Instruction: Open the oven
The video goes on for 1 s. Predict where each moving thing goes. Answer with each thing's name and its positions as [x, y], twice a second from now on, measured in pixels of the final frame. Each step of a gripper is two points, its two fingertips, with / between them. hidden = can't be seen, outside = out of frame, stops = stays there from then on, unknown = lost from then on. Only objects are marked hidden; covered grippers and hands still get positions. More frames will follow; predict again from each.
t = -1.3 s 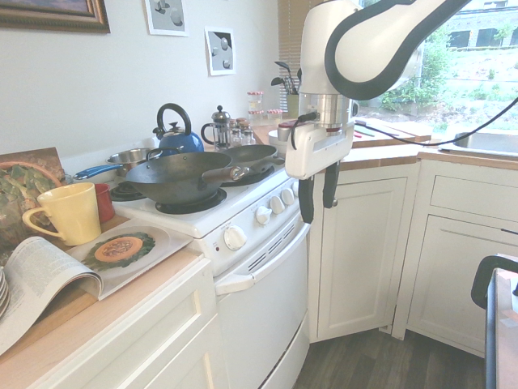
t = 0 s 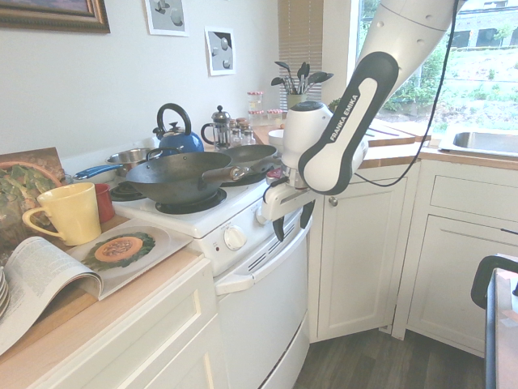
white oven door: [265, 308] [265, 308] [279, 318]
robot gripper: [281, 241]/[303, 228] [267, 257]/[288, 243] [302, 285]/[320, 270]

